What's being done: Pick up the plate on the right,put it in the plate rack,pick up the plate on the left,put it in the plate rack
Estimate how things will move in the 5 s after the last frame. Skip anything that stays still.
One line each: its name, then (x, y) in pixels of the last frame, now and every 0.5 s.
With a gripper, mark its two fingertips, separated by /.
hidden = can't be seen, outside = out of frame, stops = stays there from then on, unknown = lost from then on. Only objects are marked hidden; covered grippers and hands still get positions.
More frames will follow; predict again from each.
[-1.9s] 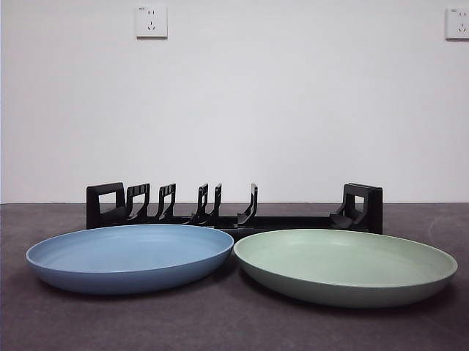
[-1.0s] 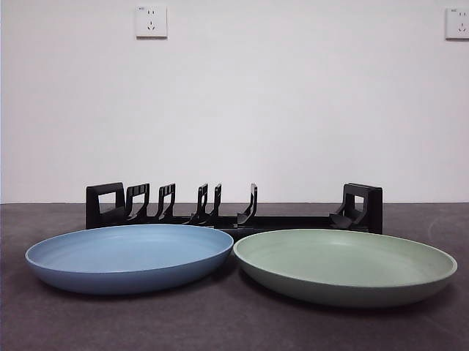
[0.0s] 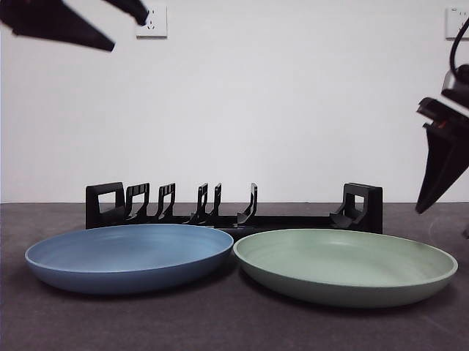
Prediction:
green plate: (345, 266) (345, 266) (352, 265) (331, 204) (270, 165) (260, 143) (254, 140) (239, 156) (222, 144) (205, 116) (167, 91)
left gripper: (113, 48)/(145, 21) (147, 28)/(179, 6) (153, 38)/(183, 17) (182, 40)/(203, 35) (208, 101)/(221, 92) (208, 157)/(213, 110) (219, 170)/(220, 127) (222, 168)/(225, 137) (235, 140)/(238, 120) (225, 90)/(230, 79) (176, 53)/(179, 45)
right gripper: (418, 212)/(465, 235) (409, 253)/(454, 266) (426, 260)/(439, 263) (406, 197)/(415, 200) (350, 154)/(359, 157) (344, 143)/(353, 149) (343, 141)/(352, 147) (333, 126)/(347, 150) (340, 45)/(361, 74) (361, 0)/(387, 22) (370, 0)/(398, 20)

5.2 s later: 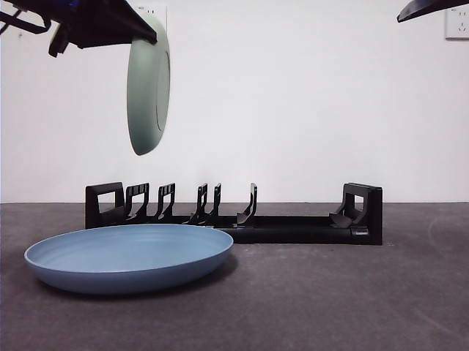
green plate: (149, 83) (154, 103) (154, 142) (154, 162) stops
blue plate: (130, 258) (130, 258) (130, 258) (130, 258) (130, 258) (130, 258) (130, 258) (129, 257) (126, 252) (167, 173) (224, 135)
left gripper: (153, 42)/(156, 35) (159, 64)/(161, 57) (161, 105)/(165, 98) (150, 131)/(165, 124) (151, 122)/(173, 104) (143, 45)/(166, 20) outside outside outside (153, 50)/(166, 38) (206, 161)/(216, 122)
right gripper: (370, 0)/(398, 20) (369, 0)/(397, 23) (366, 0)/(394, 31) (364, 0)/(393, 35) (359, 0)/(390, 35) (317, 26)/(359, 68) (227, 154)/(272, 190) (217, 239)/(250, 259) (224, 260)/(234, 262) (265, 188)/(274, 191) (315, 142)/(324, 149)

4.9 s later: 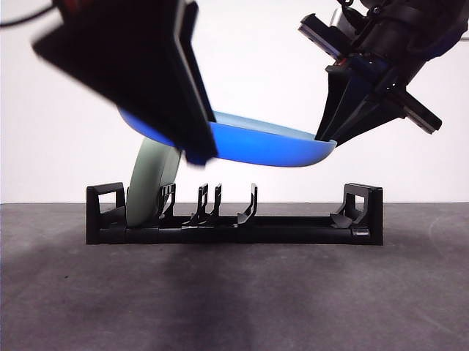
blue plate: (224, 135) (224, 135) (213, 152) (259, 93) (251, 48) (235, 86) (242, 94) (238, 117) (240, 155) (246, 161) (248, 170)
left gripper: (203, 162)/(215, 121) (228, 160)/(229, 133) (227, 160)/(228, 135) (300, 97)/(303, 80) outside (239, 24)/(244, 19) (250, 35)/(254, 30) (250, 61)/(255, 55) (256, 102)/(260, 97) (268, 114)/(274, 110) (256, 131)/(273, 121)
right gripper: (315, 142)/(324, 149) (315, 141)/(325, 148) (310, 84)/(340, 108) (363, 0)/(391, 26) outside outside outside outside outside outside outside

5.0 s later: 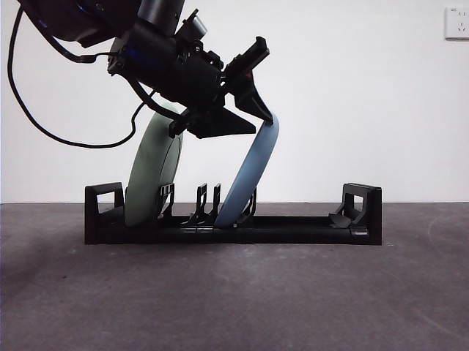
left gripper: (256, 131)/(272, 122) (254, 114)/(287, 92) (227, 26)/(259, 16) (57, 20)/(69, 11) outside outside outside outside outside outside outside

